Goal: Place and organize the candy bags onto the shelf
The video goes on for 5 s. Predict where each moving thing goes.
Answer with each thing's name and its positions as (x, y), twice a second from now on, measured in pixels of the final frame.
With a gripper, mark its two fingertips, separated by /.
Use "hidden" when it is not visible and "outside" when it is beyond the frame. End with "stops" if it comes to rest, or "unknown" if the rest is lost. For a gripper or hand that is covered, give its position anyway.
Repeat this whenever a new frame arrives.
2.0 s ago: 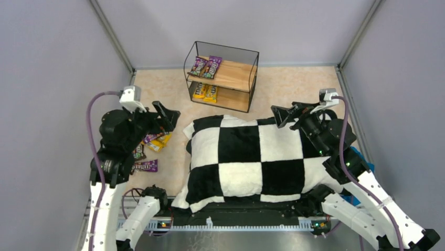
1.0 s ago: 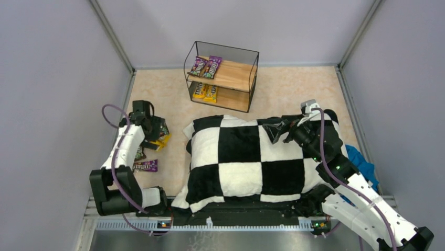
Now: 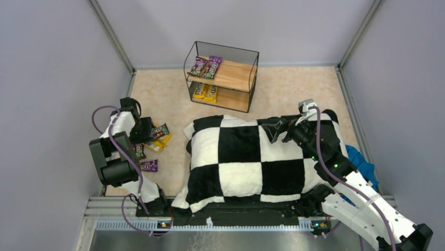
purple candy bag: (156, 133) (156, 133) (156, 132) (162, 125) (177, 115) (186, 119) (186, 119) (186, 119) (186, 119) (181, 120) (180, 101)
robot's left gripper: (154, 141)/(153, 129) (154, 141)/(153, 131) (155, 138)/(155, 133) (154, 131)/(154, 128) (175, 107)/(177, 104) (172, 112)/(183, 100) (184, 121)/(196, 111) (184, 124)/(194, 112) (187, 123)/(189, 119) (182, 122)/(183, 121) (179, 104)/(179, 102)
robot's right gripper: (263, 123)/(281, 116) (263, 124)/(281, 117) (263, 124)/(281, 117) (262, 124)/(281, 117) (247, 124)/(261, 117) (221, 125)/(233, 120) (228, 134)/(240, 128) (236, 129)/(250, 124) (239, 126)/(254, 121) (233, 131)/(246, 127) (214, 121)/(227, 116)

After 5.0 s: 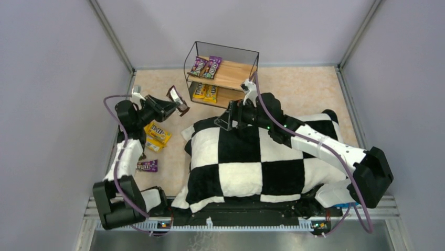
purple candy bag: (178, 101) (199, 101) (199, 101) (199, 101) (200, 101) (219, 107) (236, 103) (235, 107) (226, 113) (220, 115) (220, 112)
robot's left gripper: (179, 104)/(179, 103) (199, 106)/(199, 106) (200, 106)/(201, 106) (201, 107)/(201, 106) (202, 107)/(202, 106) (199, 110)/(204, 105) (200, 112)/(207, 111) (196, 100)/(205, 114) (219, 102)/(224, 121) (218, 104)/(221, 111) (220, 105)/(220, 105)
robot's right gripper: (215, 121)/(228, 117) (198, 125)/(207, 119) (204, 118)/(210, 113) (206, 116)/(209, 114) (206, 115)/(209, 112) (212, 114)/(212, 113) (236, 106)/(237, 105) (237, 99)/(237, 99) (222, 110)/(222, 111) (222, 108)/(222, 108) (224, 103)/(225, 106)

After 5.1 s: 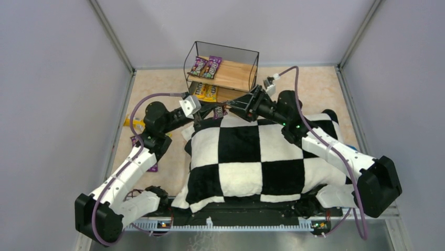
purple candy bag: (220, 111) (224, 106) (233, 116) (233, 116) (234, 116) (234, 113) (235, 98) (236, 70) (228, 69) (224, 69) (223, 68)
robot's left gripper: (219, 103)/(219, 103) (220, 97)/(220, 97) (229, 104)/(229, 104) (230, 104)/(230, 104) (230, 104)/(230, 104) (228, 100)/(230, 103) (187, 80)/(203, 86) (173, 81)/(191, 83) (168, 81)/(186, 82) stops
robot's right gripper: (227, 102)/(230, 108) (237, 121)/(242, 115) (237, 128)/(237, 122) (236, 128)/(236, 125) (240, 123)/(240, 121) (240, 121)/(240, 120) (238, 103)/(238, 102) (236, 76)/(237, 77) (226, 74)/(227, 75) (223, 76)/(224, 76) (222, 74)/(224, 74)

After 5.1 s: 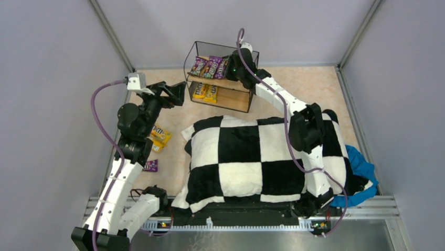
yellow candy bag: (152, 144) (152, 144) (152, 144) (152, 144) (152, 144) (152, 144) hidden hidden (179, 107) (194, 109) (206, 114)
robot's left gripper: (165, 82)/(184, 81) (165, 81)/(185, 82) (158, 89)/(178, 86) (146, 133)/(164, 124) (151, 156)/(160, 143) (154, 155)/(160, 142) (159, 152)/(160, 149) (163, 135)/(163, 135) (176, 108)/(176, 108) (190, 109)/(190, 109) (200, 116)/(200, 116)
robot's right gripper: (222, 73)/(225, 74) (222, 79)/(233, 78) (231, 128)/(241, 122) (230, 132)/(241, 121) (231, 131)/(243, 120) (231, 132)/(242, 121) (228, 135)/(239, 124) (225, 139)/(236, 128) (213, 136)/(221, 125) (200, 122)/(206, 106) (199, 119)/(201, 112)

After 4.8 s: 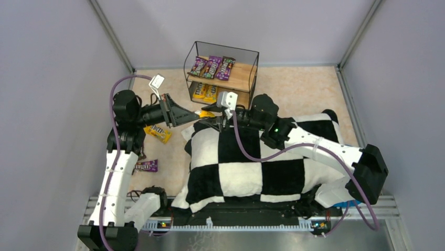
yellow candy bag: (204, 114) (208, 115) (222, 106) (232, 98) (234, 98) (236, 98) (205, 98) (209, 103) (220, 94) stops
robot's left gripper: (198, 115)/(198, 115) (201, 115)/(201, 115) (199, 110)/(203, 111) (225, 118)/(225, 121) (227, 107)/(226, 110) (229, 107)/(229, 107) (202, 105)/(202, 105) (203, 104)/(203, 104) (221, 97)/(221, 97) stops
robot's right gripper: (198, 120)/(201, 109) (202, 116)/(203, 115) (226, 98)/(226, 98) (237, 90)/(237, 91) (240, 90)/(240, 90) (243, 88)/(241, 89) (261, 90)/(264, 93) (260, 99)/(270, 99) (257, 99)/(268, 98) stops

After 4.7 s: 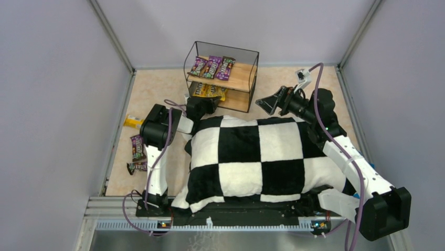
yellow candy bag: hidden hidden (159, 133) (159, 133) (159, 133) (159, 133) (161, 134) (164, 129) (176, 113) (188, 113) (200, 112)
robot's left gripper: (220, 97)/(220, 97) (221, 102)/(221, 96) (217, 111)/(218, 103) (175, 121)/(186, 111) (151, 129)/(162, 115) (155, 138)/(165, 124) (158, 138)/(163, 131) (165, 135)/(168, 131) (176, 117)/(179, 113) (202, 112)/(205, 109) (204, 115)/(207, 112)
robot's right gripper: (256, 101)/(268, 99) (256, 101)/(268, 99) (255, 102)/(267, 99) (252, 107)/(265, 102) (250, 109)/(264, 104) (251, 109)/(264, 104) (250, 110)/(264, 104) (247, 112)/(262, 108) (218, 138)/(223, 114) (219, 133)/(213, 116) (216, 134)/(206, 126)

